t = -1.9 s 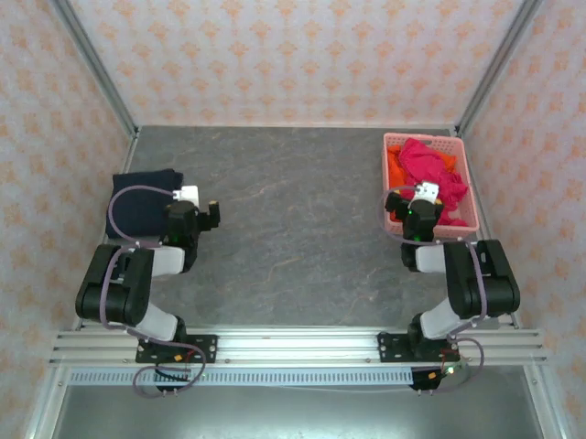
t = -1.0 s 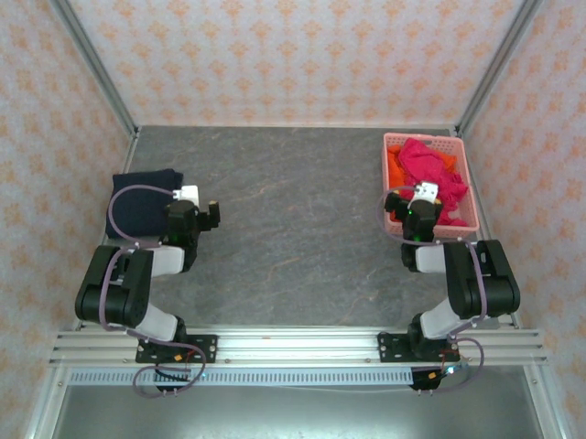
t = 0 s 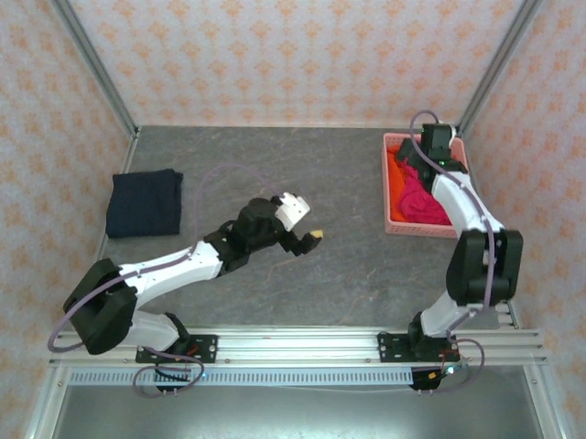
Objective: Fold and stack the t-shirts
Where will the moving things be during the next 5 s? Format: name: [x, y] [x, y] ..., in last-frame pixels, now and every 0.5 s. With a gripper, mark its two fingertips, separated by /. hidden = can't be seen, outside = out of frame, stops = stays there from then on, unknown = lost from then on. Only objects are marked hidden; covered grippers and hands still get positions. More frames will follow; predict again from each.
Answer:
magenta t-shirt: [432, 181] [431, 183] [430, 185] [399, 154] [319, 165] [318, 198] [318, 198] [318, 198] [317, 198] [316, 187] [305, 185]
robot's left gripper: [297, 203]/[319, 231] [315, 218]/[330, 248] [316, 215]/[332, 246] [300, 207]/[321, 233] [243, 201]/[272, 219] [229, 218]/[259, 226] [275, 221]/[301, 224] [292, 235]/[308, 238] [299, 233]/[300, 233] [249, 174]/[249, 174] [164, 125]/[164, 125]
robot's right gripper: [410, 150]/[440, 163] [426, 173]/[434, 176] [445, 151]/[446, 151] [413, 104]/[414, 104] [345, 115]/[346, 115] [327, 144]/[357, 144] [352, 207]/[379, 213] [353, 234]/[373, 241] [353, 236]/[353, 236] [370, 167]/[370, 167] [420, 116]/[421, 116]

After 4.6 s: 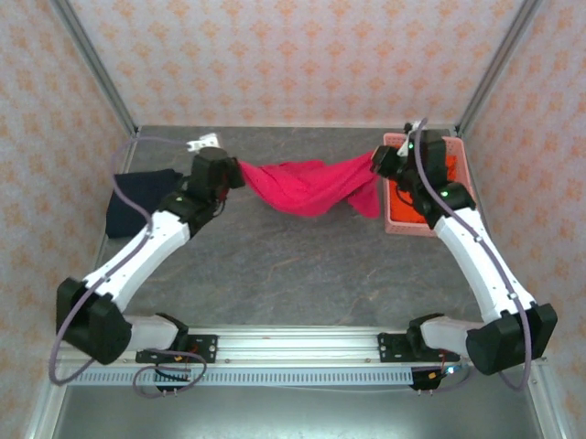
magenta t-shirt: [316, 184] [303, 185] [289, 186] [288, 185] stops
robot's left gripper: [230, 163]/[230, 163] [150, 116]/[150, 116] [175, 107]/[175, 107] [184, 27]/[184, 27] [218, 94]/[218, 94] [210, 130]/[226, 122] [182, 154]/[212, 138] [224, 233]/[245, 215] [247, 232]/[255, 221] [254, 240]/[262, 228] [267, 240]/[267, 240]
robot's right gripper: [378, 153]/[378, 153] [429, 110]/[429, 110] [389, 108]/[390, 108] [404, 84]/[404, 84] [299, 186]/[299, 186] [230, 213]/[239, 211] [295, 184]/[321, 188] [331, 175]/[356, 185] [331, 172]/[357, 182] [335, 171]/[361, 181] [336, 170]/[362, 181]

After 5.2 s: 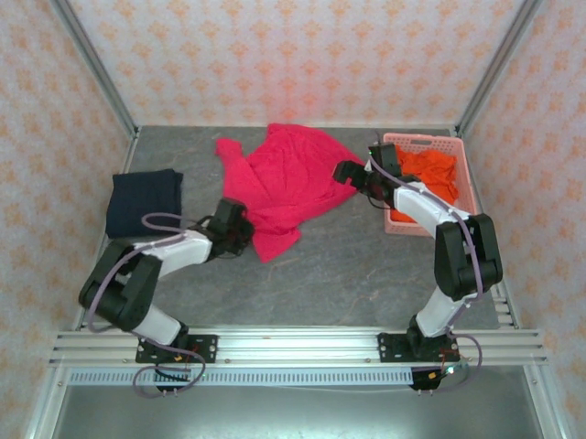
magenta t-shirt: [283, 184] [271, 186] [264, 185] [266, 176] [280, 162] [261, 151] [250, 89] [265, 169] [273, 196] stops
robot's left gripper: [251, 232]/[251, 232] [214, 231]/[214, 231] [213, 233]/[213, 233] [193, 189]/[193, 189] [147, 131]/[147, 131] [155, 88]/[155, 88] [120, 35]/[120, 35] [181, 205]/[181, 205] [181, 236]/[194, 224] [161, 233]/[189, 210] [185, 272]/[205, 254]
robot's right gripper: [339, 173]/[364, 184] [339, 190]/[355, 199] [337, 195]/[338, 195] [354, 154]/[354, 154] [403, 112]/[404, 112] [369, 82]/[369, 82] [377, 44]/[377, 44] [352, 193]/[352, 193] [345, 216]/[357, 221] [355, 202]/[374, 209] [352, 222]/[370, 230]

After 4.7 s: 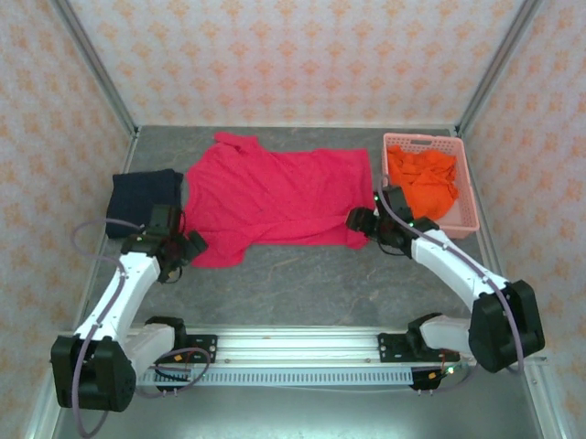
magenta t-shirt: [273, 197] [273, 197] [273, 197] [273, 197] [273, 197] [273, 197] [278, 193] [285, 188] [281, 170] [261, 133] [249, 80]
robot's left gripper: [170, 268]/[197, 247] [192, 265]/[208, 251] [200, 258]/[201, 258] [197, 247]/[198, 247] [197, 248]/[198, 248] [197, 247]/[197, 247] [197, 247]/[197, 246] [172, 208]/[172, 208] [115, 134]/[116, 134] [124, 51]/[124, 50] [100, 52]/[100, 52]
robot's right gripper: [352, 220]/[370, 228] [353, 222]/[370, 230] [357, 222]/[374, 231] [361, 227]/[374, 237] [353, 228]/[361, 234] [349, 236]/[364, 245] [352, 236]/[353, 236] [380, 191]/[381, 191] [419, 127]/[420, 127] [381, 74]/[382, 74] [390, 62]/[391, 62]

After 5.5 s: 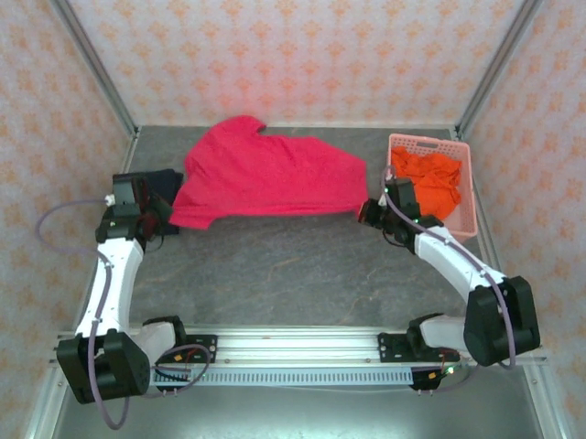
magenta t-shirt: [265, 177] [270, 196] [271, 200] [271, 205] stops
pink plastic basket: [430, 188] [430, 188] [433, 188] [435, 187] [438, 187] [443, 187] stops
robot's left gripper: [160, 212]/[160, 212] [165, 234]/[165, 234] [159, 255]/[168, 246] [152, 237]/[181, 214] [186, 227]/[215, 209] [165, 271]/[187, 245] [182, 284]/[188, 264] [182, 264]/[188, 249] [183, 272]/[187, 264] [189, 266]/[189, 266] [183, 257]/[183, 257]
robot's right gripper: [365, 209]/[365, 209] [367, 238]/[368, 238] [362, 257]/[370, 261] [367, 221]/[387, 230] [363, 200]/[383, 208] [349, 199]/[370, 206] [343, 217]/[364, 224] [343, 219]/[364, 226] [343, 219]/[363, 226] [343, 219]/[364, 226] [364, 231]/[385, 242]

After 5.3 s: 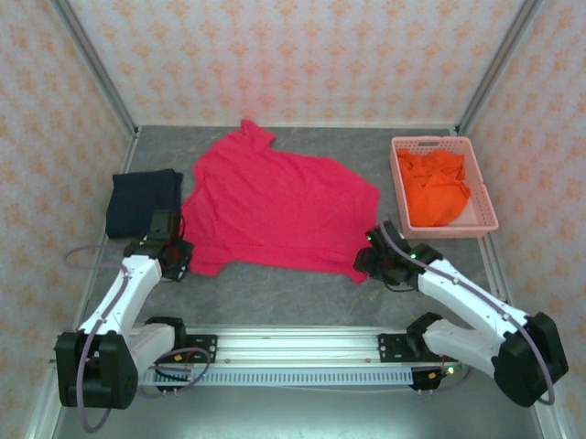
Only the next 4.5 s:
magenta t-shirt: [272, 209] [272, 209] [272, 207] [272, 197] [272, 197] [273, 197] [274, 195] stops
robot's left gripper: [183, 261]/[183, 261] [184, 268]/[184, 267] [179, 265]/[179, 265] [174, 233]/[174, 233] [191, 211]/[191, 211] [196, 205]/[196, 205] [207, 194]/[207, 194] [214, 187]/[214, 187] [217, 190]/[217, 190] [215, 184]/[215, 184]
robot's right gripper: [362, 263]/[380, 270] [349, 274]/[359, 278] [363, 267]/[363, 267] [376, 244]/[376, 244] [369, 228]/[370, 228] [368, 219]/[369, 220] [371, 222]/[371, 222] [371, 222]/[372, 222] [371, 222]/[372, 223] [373, 213]/[373, 214]

